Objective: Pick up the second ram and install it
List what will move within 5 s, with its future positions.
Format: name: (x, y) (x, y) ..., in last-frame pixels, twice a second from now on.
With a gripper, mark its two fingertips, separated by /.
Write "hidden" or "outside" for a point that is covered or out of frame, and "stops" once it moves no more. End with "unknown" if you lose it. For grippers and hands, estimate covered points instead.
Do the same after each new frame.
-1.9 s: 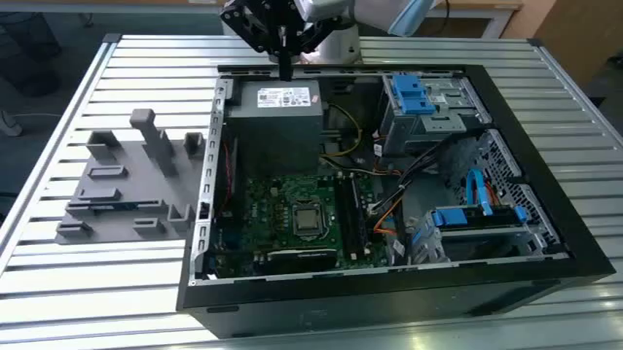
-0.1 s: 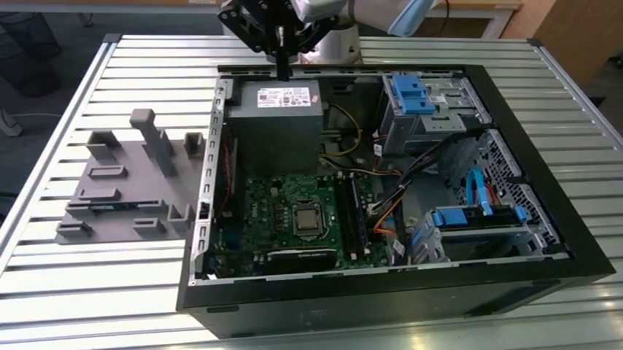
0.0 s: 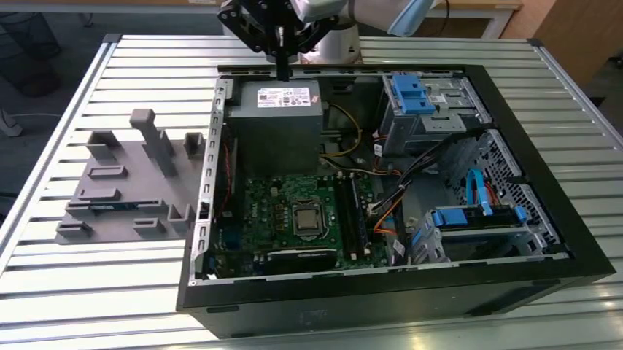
gripper: (284, 81)/(284, 81) (284, 81)/(283, 81) (283, 81)/(282, 81) (282, 81)/(281, 81) (281, 81)/(280, 81) (279, 81)/(279, 81) (278, 81)/(278, 81) (275, 81)/(274, 81) (271, 81)/(271, 81) (266, 81)/(266, 81) (262, 81)/(262, 81)

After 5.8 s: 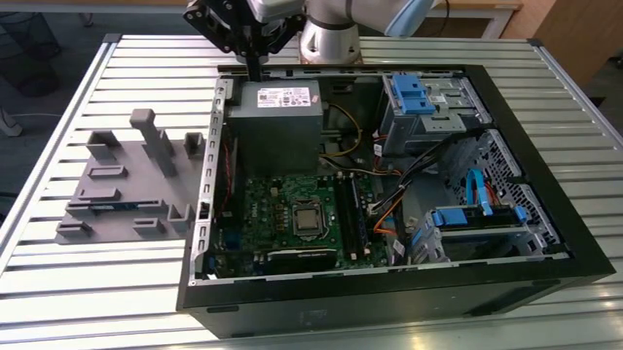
gripper: (258, 81)/(257, 81) (256, 81)/(255, 81) (253, 81)/(253, 81) (251, 82)/(250, 82) (248, 82)/(247, 82) (245, 82)/(244, 82) (242, 82)/(242, 82) (240, 82)/(239, 82) (237, 82)/(237, 82) stops

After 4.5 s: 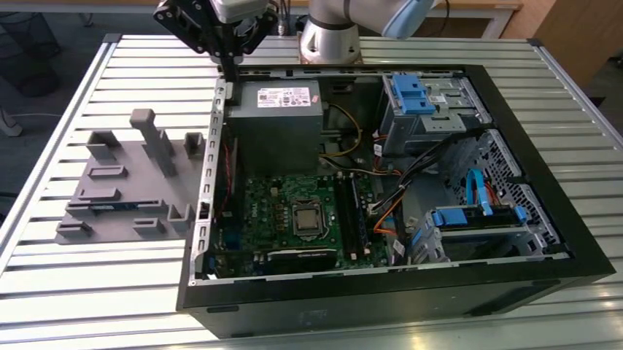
gripper: (235, 82)/(234, 82) (232, 82)/(232, 82) (230, 82)/(230, 82) (228, 82)/(228, 82) (226, 82)/(225, 82) (223, 82)/(223, 82) (221, 82)/(220, 82) (218, 82)/(218, 82) (216, 82)/(215, 82) stops

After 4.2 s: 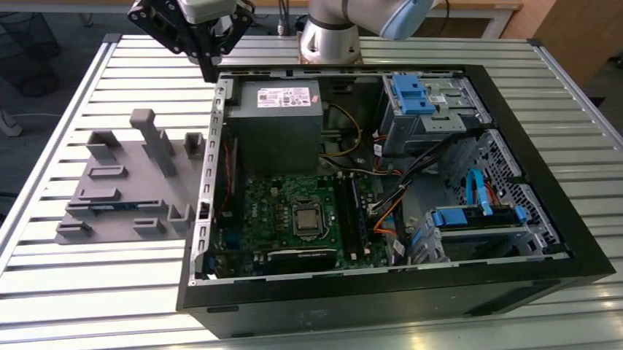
gripper: (215, 82)/(214, 82) (212, 82)/(212, 82) (210, 82)/(209, 82) (207, 82)/(207, 82) (205, 82)/(205, 82) (203, 82)/(202, 82) (201, 82)/(200, 82) (198, 83)/(198, 83) (196, 83)/(196, 83) (194, 83)/(193, 83) (191, 83)/(191, 83)

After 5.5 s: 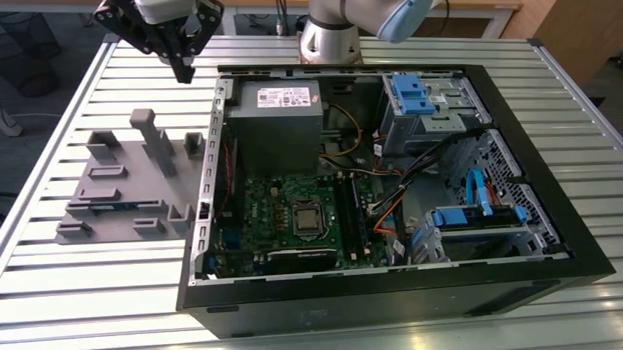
gripper: (189, 83)/(188, 83) (186, 83)/(186, 83) (184, 83)/(183, 83) (181, 83)/(181, 83) (179, 83)/(178, 83) (176, 83)/(175, 83) (172, 83)/(172, 83) (169, 83)/(169, 83) (166, 83)/(165, 83) (163, 83)/(162, 83) (160, 83)/(159, 83)

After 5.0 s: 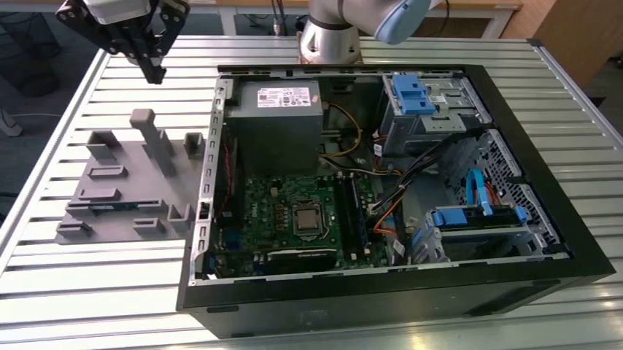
gripper: (160, 83)/(159, 83) (157, 83)/(157, 83) (154, 83)/(154, 83) (151, 83)/(151, 83) (148, 83)/(148, 83) (146, 83)/(145, 83) (143, 83)/(143, 83) (140, 83)/(139, 83) (137, 83)/(136, 83) (134, 83)/(133, 83) (131, 84)/(130, 83)

